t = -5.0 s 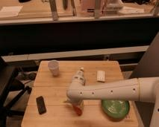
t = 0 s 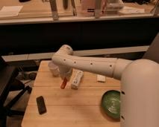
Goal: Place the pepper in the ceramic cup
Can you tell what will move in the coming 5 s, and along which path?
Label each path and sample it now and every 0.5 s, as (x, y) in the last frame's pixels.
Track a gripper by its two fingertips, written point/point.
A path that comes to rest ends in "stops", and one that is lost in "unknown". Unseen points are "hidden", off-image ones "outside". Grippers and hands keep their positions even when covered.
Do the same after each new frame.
red pepper: (64, 83) (63, 82) (61, 80) (60, 79) (59, 78) (58, 76) (56, 75) (55, 74) (54, 73) (52, 71) (51, 70)
robot's right gripper: (68, 80)/(66, 80) (66, 77)/(65, 77) (65, 75)/(64, 75) (63, 73)/(61, 73) (61, 71)/(59, 71) (58, 69)/(57, 69) (57, 68)/(55, 68) (55, 68)/(53, 68) (54, 68)/(52, 68) stops

